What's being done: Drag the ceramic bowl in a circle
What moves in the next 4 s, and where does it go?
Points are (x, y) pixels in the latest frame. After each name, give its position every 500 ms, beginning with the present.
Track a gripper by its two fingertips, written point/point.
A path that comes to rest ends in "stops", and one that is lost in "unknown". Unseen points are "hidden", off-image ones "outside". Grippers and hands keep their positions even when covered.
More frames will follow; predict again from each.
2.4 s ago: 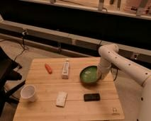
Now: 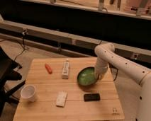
green ceramic bowl: (88, 77) (93, 76) (93, 73) (88, 73) (88, 77) (92, 81) (91, 79) (88, 74) (87, 74)
robot's right gripper: (98, 80)/(97, 80) (104, 81)/(104, 80) (103, 76)/(102, 76) (97, 75)/(96, 75) (98, 81)/(97, 81) (104, 87)/(103, 86) (101, 79)/(100, 78) (98, 76)/(97, 76) (98, 77)/(97, 76)

